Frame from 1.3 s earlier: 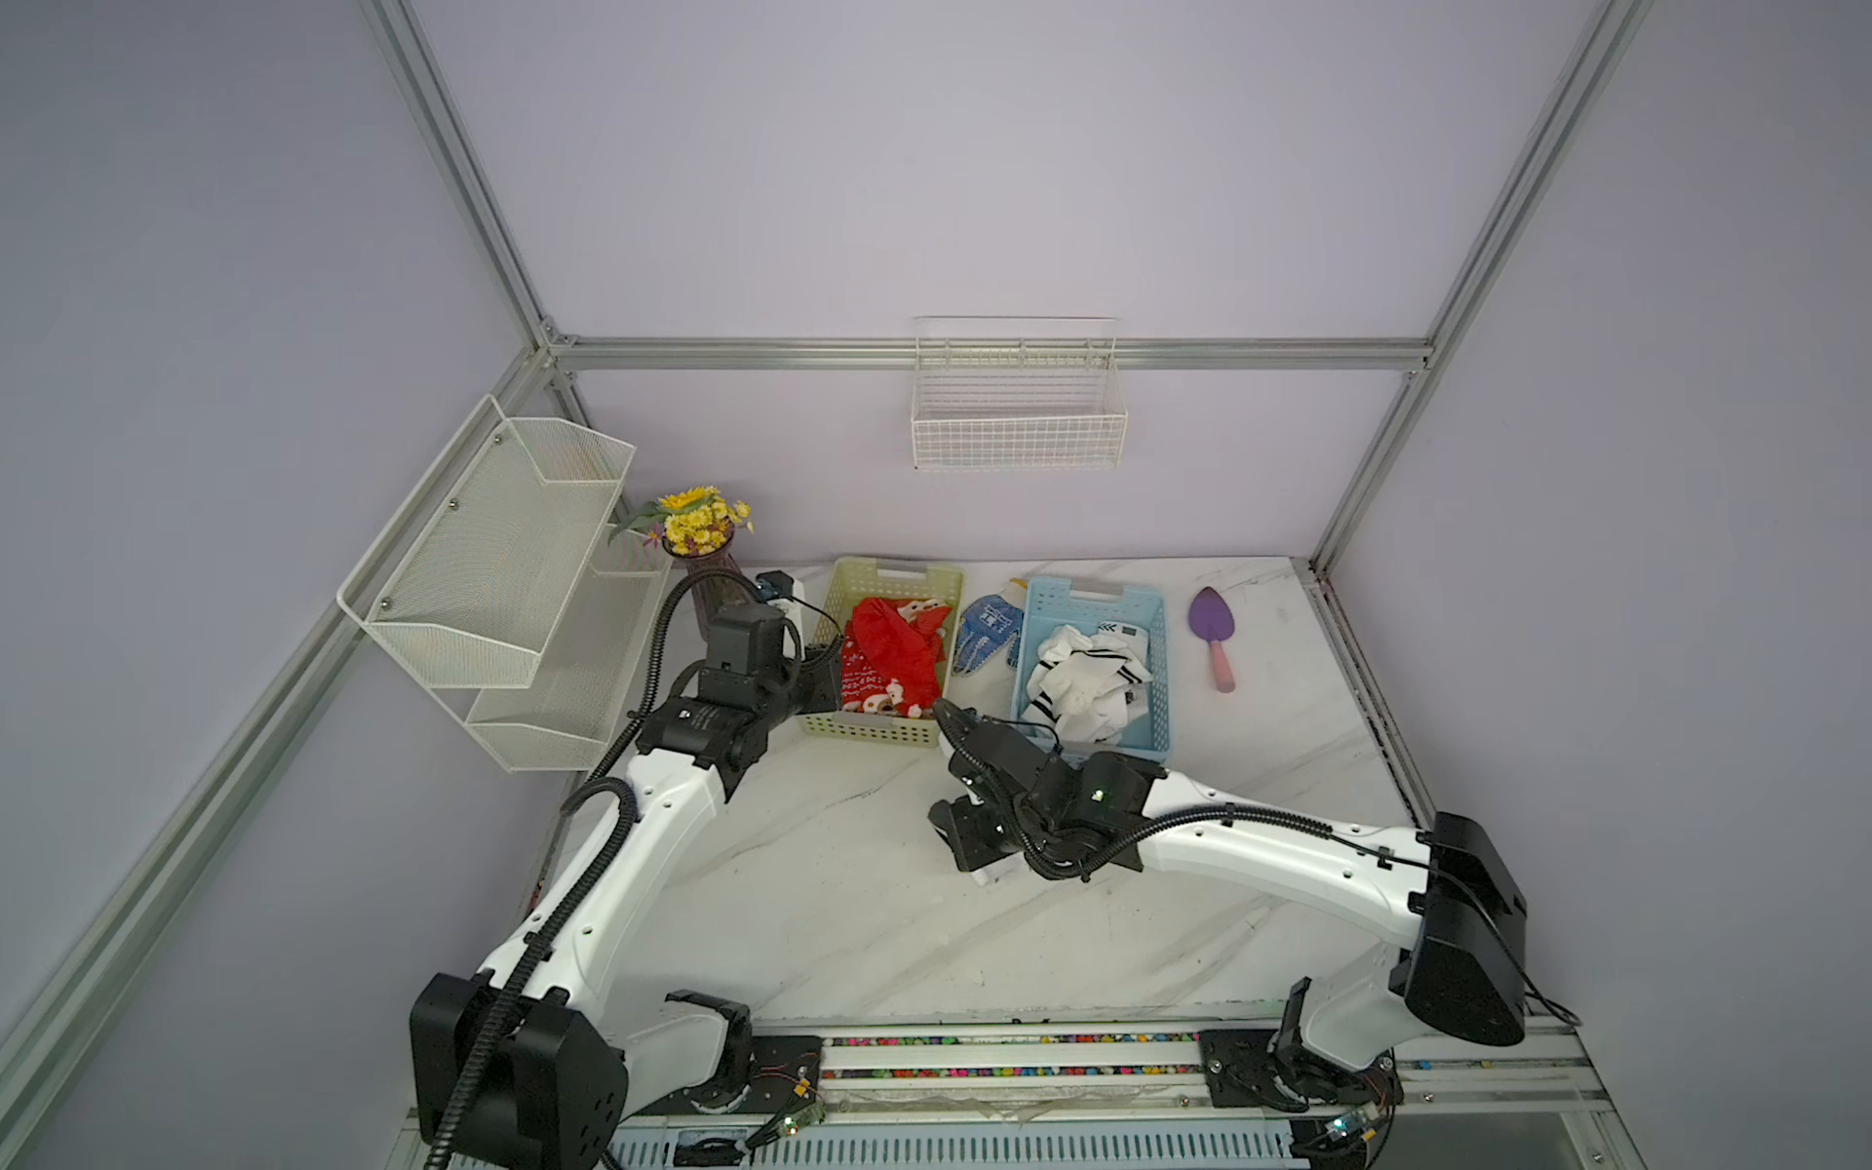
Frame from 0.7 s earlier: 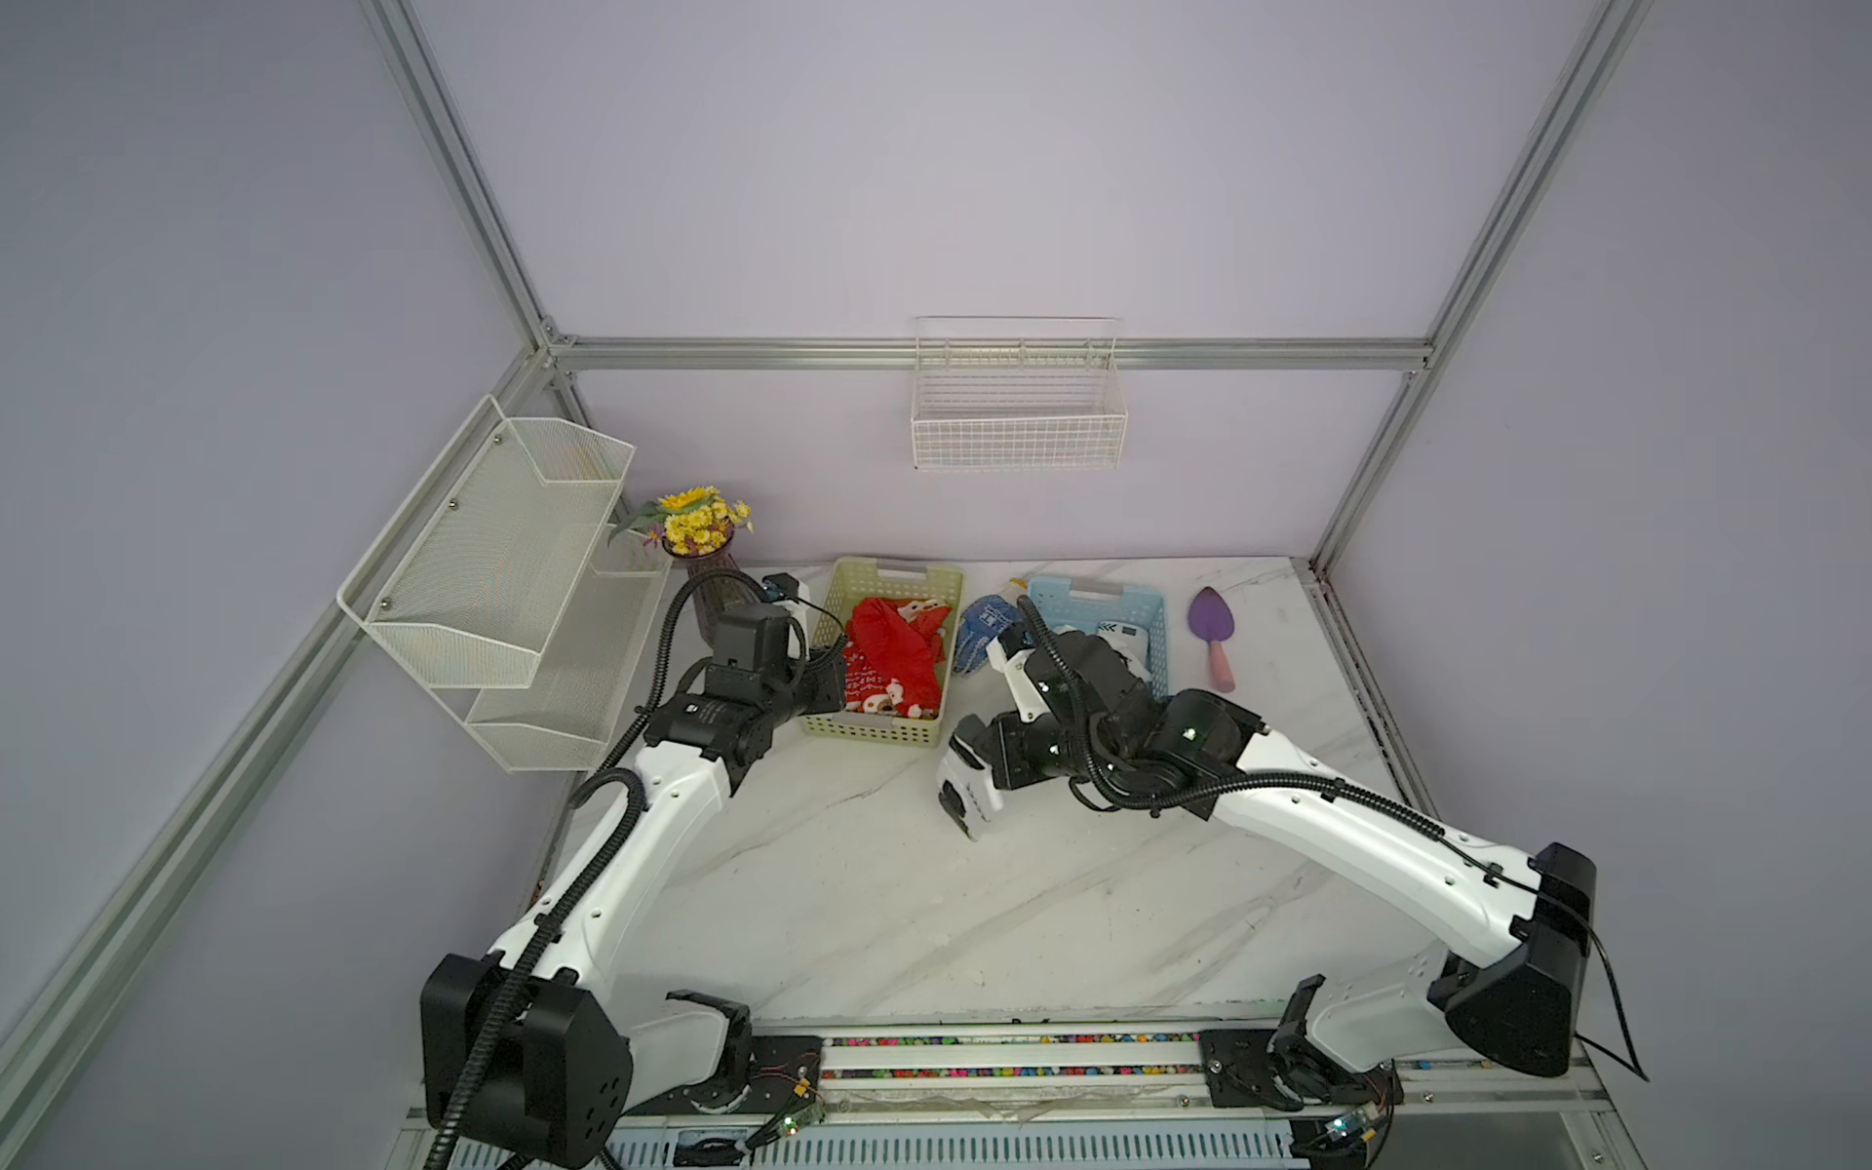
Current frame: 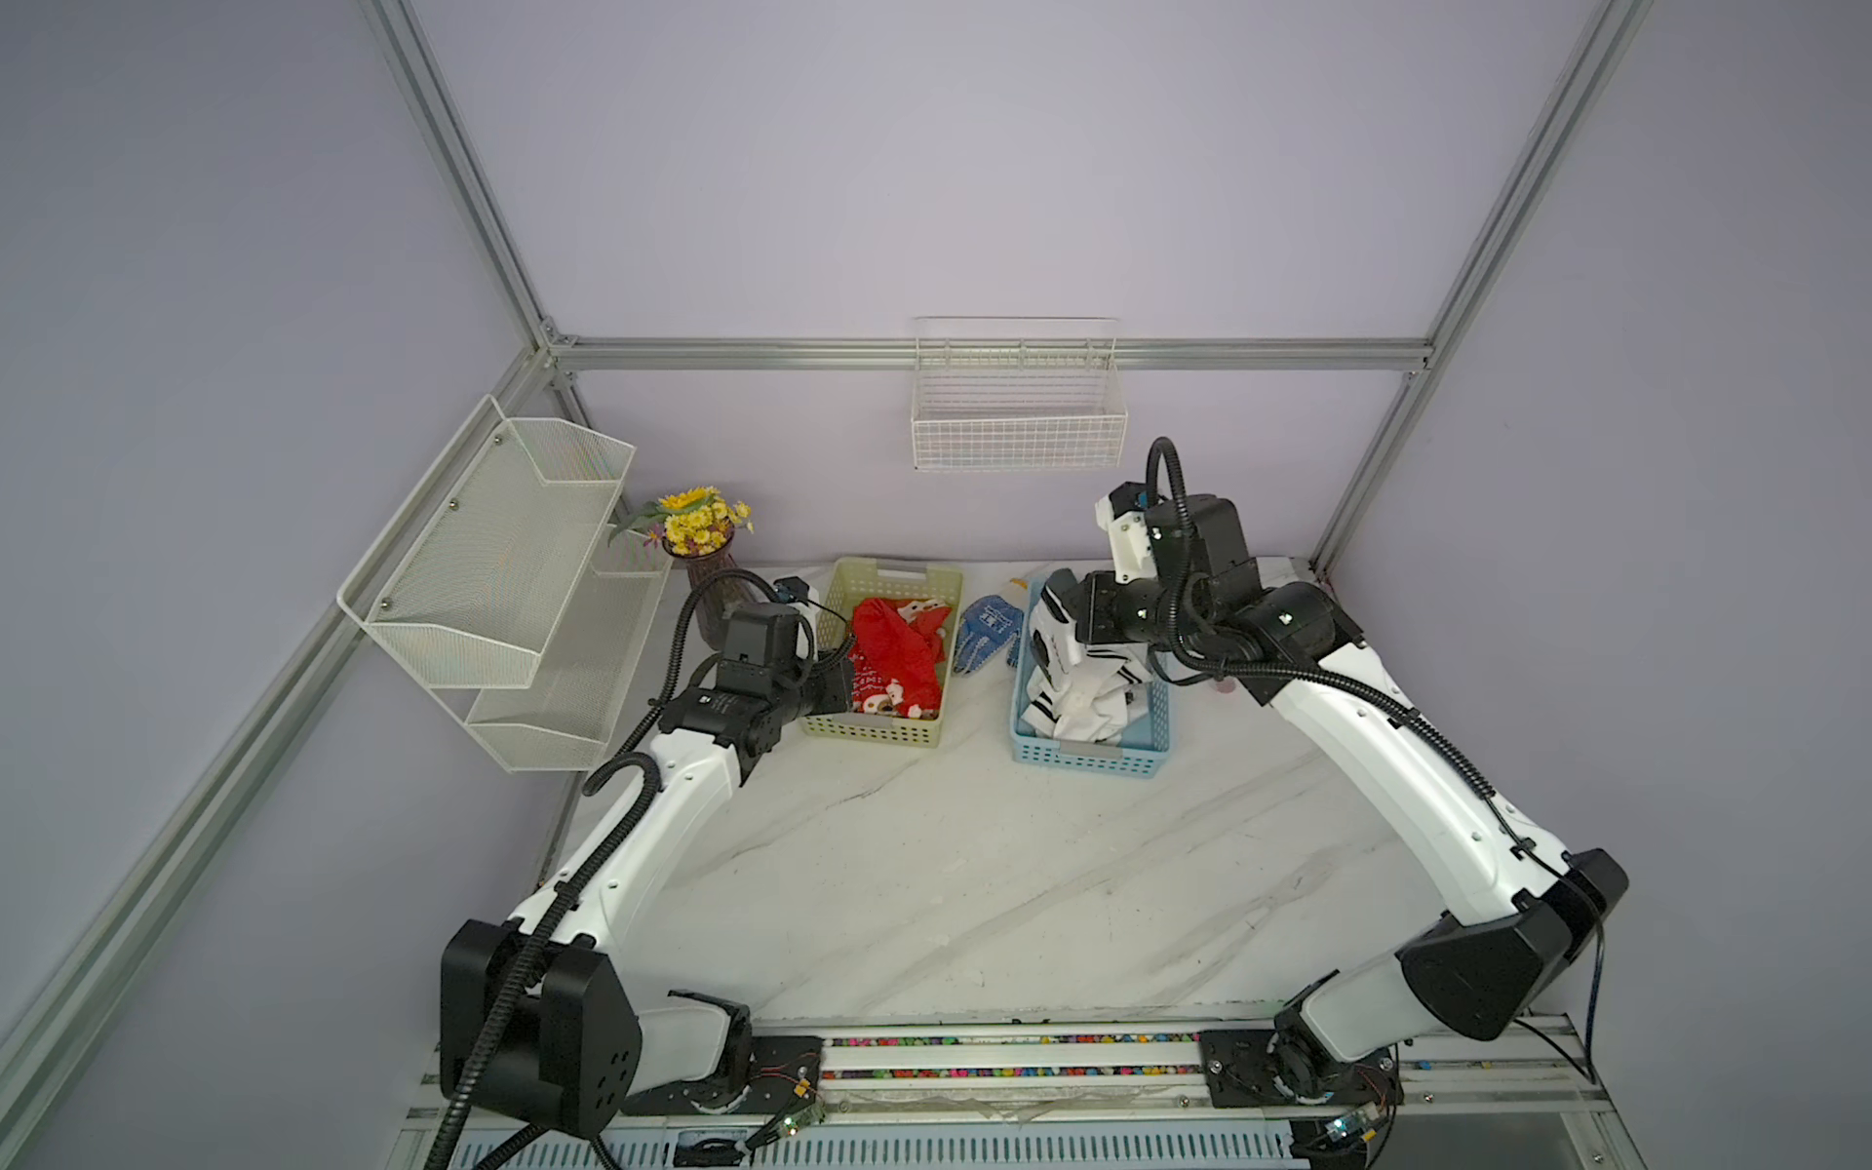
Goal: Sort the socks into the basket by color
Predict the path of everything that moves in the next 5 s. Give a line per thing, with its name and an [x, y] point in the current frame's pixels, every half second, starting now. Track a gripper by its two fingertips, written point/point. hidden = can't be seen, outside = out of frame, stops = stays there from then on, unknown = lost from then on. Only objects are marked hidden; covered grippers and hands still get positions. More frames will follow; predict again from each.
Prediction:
white sock with grey patches: [1056, 623] [1112, 594] [1114, 594] [1112, 616] [1094, 650] [1082, 669] [1076, 681] stops
robot's right gripper: [1063, 601]/[1067, 601] [1109, 561]/[1112, 562] [1119, 548]/[1123, 548] [1117, 593]/[1120, 593] [1071, 638]/[1073, 637] [1049, 650]/[1051, 649] [1049, 676]/[1052, 675] [1041, 695]/[1053, 690] stops

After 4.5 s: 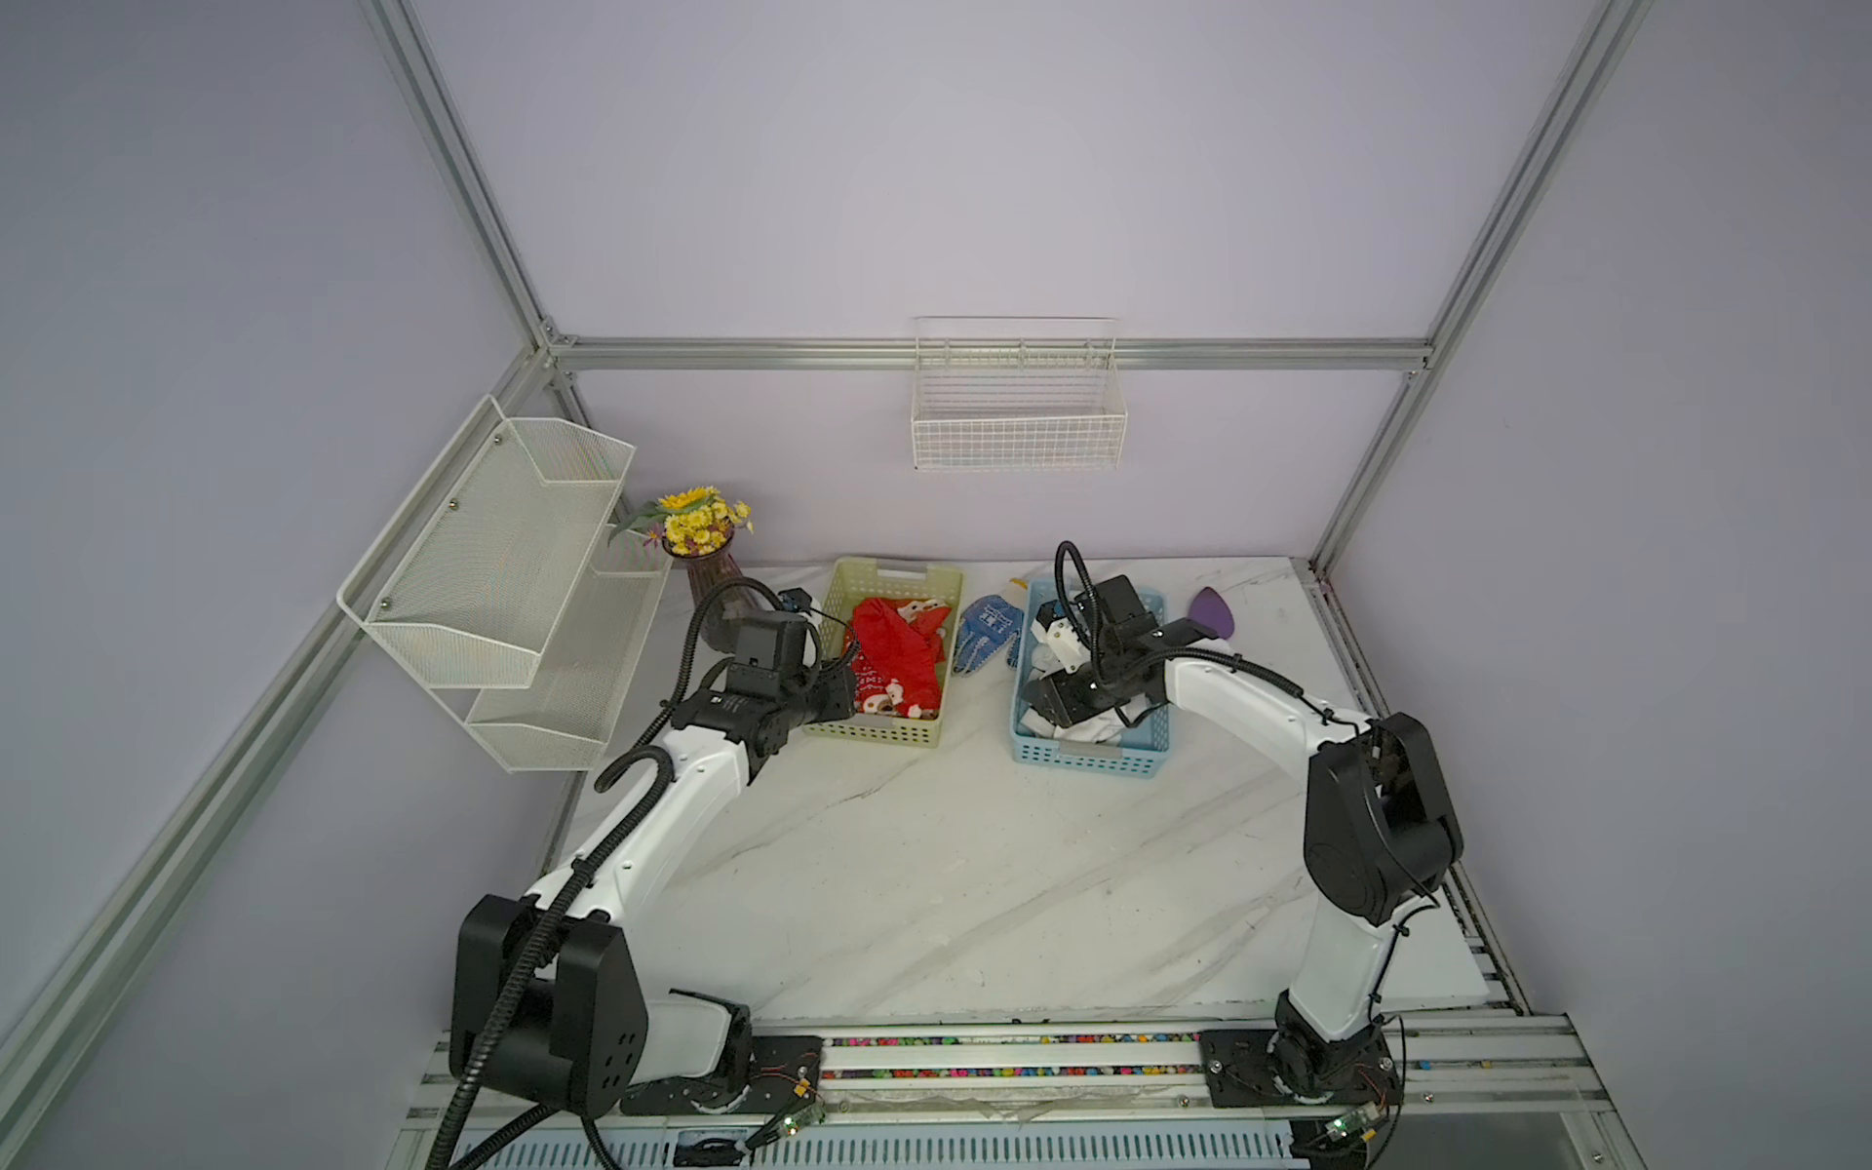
robot's left gripper: [827, 683]/[855, 679] [809, 684]/[840, 681] [794, 690]/[827, 686] [723, 697]/[801, 688] [702, 720]/[780, 714] stops
robot's right gripper: [1035, 711]/[1058, 701] [1036, 699]/[1060, 690] [1036, 711]/[1060, 703] [1045, 671]/[1074, 662] [1083, 652]/[1151, 638] [1142, 669]/[1219, 668] [1181, 687]/[1259, 696] [1205, 685]/[1279, 701] [1203, 688]/[1273, 704] [1198, 689]/[1267, 704] [1192, 683]/[1258, 694]

